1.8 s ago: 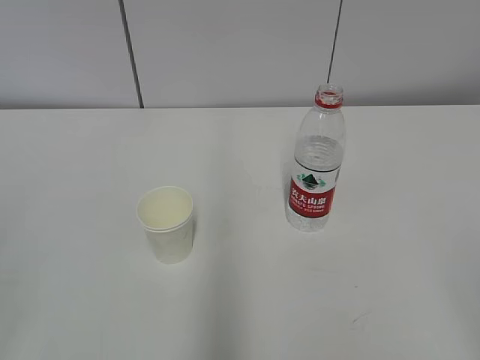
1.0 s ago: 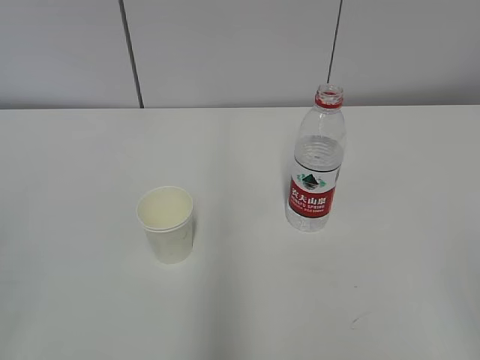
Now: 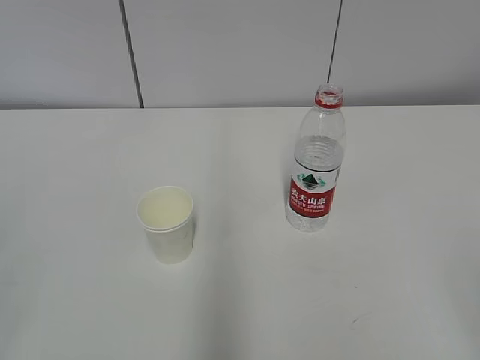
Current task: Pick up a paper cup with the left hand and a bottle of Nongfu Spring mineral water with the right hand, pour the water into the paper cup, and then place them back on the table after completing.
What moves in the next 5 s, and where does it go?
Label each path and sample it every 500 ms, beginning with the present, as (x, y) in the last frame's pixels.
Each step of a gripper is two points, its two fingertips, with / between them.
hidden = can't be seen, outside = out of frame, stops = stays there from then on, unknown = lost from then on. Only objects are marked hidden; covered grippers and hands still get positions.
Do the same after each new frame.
robot's left gripper: outside outside outside outside outside outside outside outside outside/(13, 173) (16, 205)/(47, 212) (65, 210)/(91, 227)

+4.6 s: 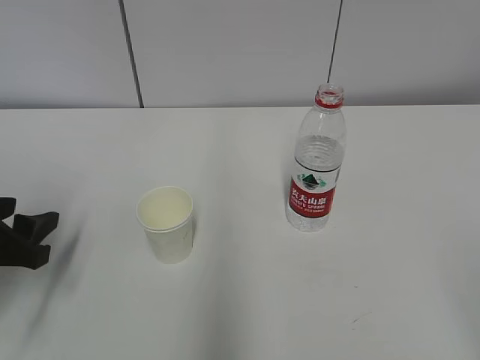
white paper cup: (167, 223) (167, 223) (167, 223) (167, 223) (168, 223) (168, 223) (163, 223) (150, 224) (138, 224) stops
robot's left gripper: (24, 206)/(54, 215) (68, 205)/(97, 223) (96, 235)/(123, 259) (110, 222)/(134, 248) (163, 226)/(185, 254) (158, 222)/(183, 245) (160, 224)/(181, 242) (153, 225)/(172, 242) (133, 231)/(154, 248) stops

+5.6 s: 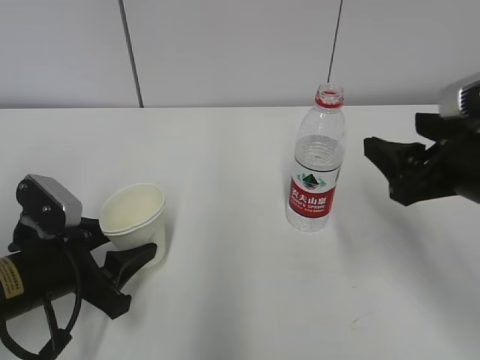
white paper cup: (134, 223) (134, 223) (134, 223) (134, 223) (134, 223) (134, 223) (141, 230) (164, 210) (173, 222) (192, 233) (211, 245)
clear water bottle with red label: (317, 163) (317, 163) (317, 162) (312, 160) (305, 154) (304, 152) (301, 151) (282, 139) (264, 134) (260, 139) (257, 145)
robot's left gripper: (132, 232)/(151, 247) (132, 232)/(151, 247) (132, 232)/(151, 247) (132, 232)/(151, 247) (132, 232)/(151, 247) (133, 232)/(151, 247) (140, 238)/(158, 254) (164, 215)/(180, 232) (172, 227)/(187, 243) (188, 227)/(200, 247) (208, 248)/(218, 272)
robot's right gripper: (368, 147)/(410, 124) (328, 174)/(363, 153) (306, 203)/(337, 185) (292, 195)/(321, 178) (282, 185)/(310, 168) (288, 181)/(304, 171) (288, 181)/(303, 170) (274, 168)/(286, 152) (261, 156)/(270, 137) (258, 162)/(264, 141) (265, 154)/(270, 133)

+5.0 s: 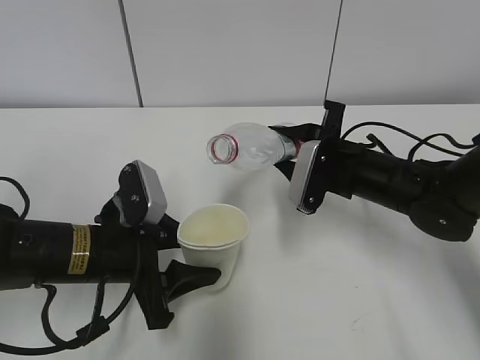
white paper cup: (212, 246) (209, 238) (211, 232) (211, 232) (210, 234) (210, 237) (211, 240) (211, 242) (211, 236) (209, 212) (189, 192)
clear water bottle with red label: (257, 146) (260, 145) (263, 139) (265, 141) (266, 144) (266, 146) (266, 146) (265, 146) (266, 145) (270, 139) (290, 126)
robot's left gripper: (206, 247)/(216, 271) (203, 240)/(215, 262) (207, 235)/(219, 257) (208, 234)/(220, 256) (206, 236)/(218, 258) (206, 240)/(218, 262) (206, 241)/(217, 264) (205, 242)/(216, 265) (205, 241)/(216, 264) (207, 216)/(220, 237) (193, 195)/(208, 213)
robot's right gripper: (266, 153)/(270, 132) (270, 146)/(274, 126) (273, 139)/(277, 119) (274, 139)/(276, 120) (275, 138)/(275, 120) (275, 138)/(275, 120) (275, 137)/(275, 119) (275, 136)/(274, 119) (275, 135)/(275, 118) (274, 154)/(282, 134) (278, 147)/(291, 134)

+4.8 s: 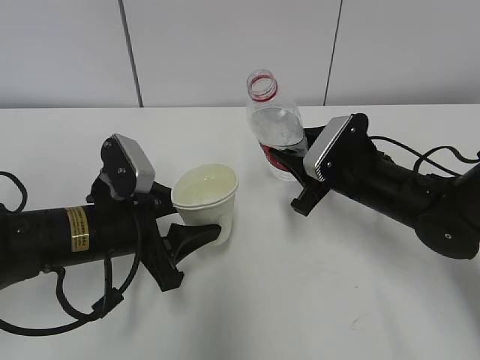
white paper cup: (206, 204) (172, 180) (170, 184) (169, 189) (170, 190) (170, 198) stops
clear water bottle with red label: (277, 129) (303, 123) (299, 141) (294, 155) (291, 156) stops
robot's left gripper: (203, 206)/(217, 226) (168, 185)/(184, 199) (166, 191)/(182, 205) (168, 194)/(184, 207) (168, 195)/(184, 209) (168, 204)/(183, 217) (165, 199)/(187, 217) (130, 203)/(154, 220) (88, 193)/(117, 206) (40, 181)/(76, 187) (38, 172)/(74, 178)
robot's right gripper: (273, 152)/(285, 136) (289, 152)/(304, 143) (284, 169)/(298, 160) (279, 183)/(292, 173) (278, 184)/(290, 175) (276, 186)/(288, 176) (271, 200)/(299, 179) (295, 215)/(325, 196) (329, 200)/(363, 187) (372, 165)/(408, 158) (371, 149)/(407, 143)

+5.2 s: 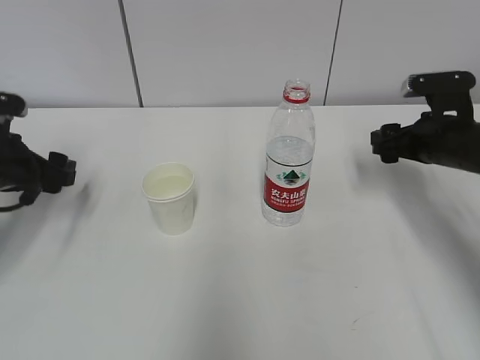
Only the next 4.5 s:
robot's left gripper: (34, 156)/(70, 161) (8, 155)/(46, 160) outside/(33, 159) outside outside outside stops
robot's right gripper: (377, 141)/(414, 134) (407, 143)/(447, 136) (428, 150)/(470, 142) (451, 155)/outside outside outside outside stops

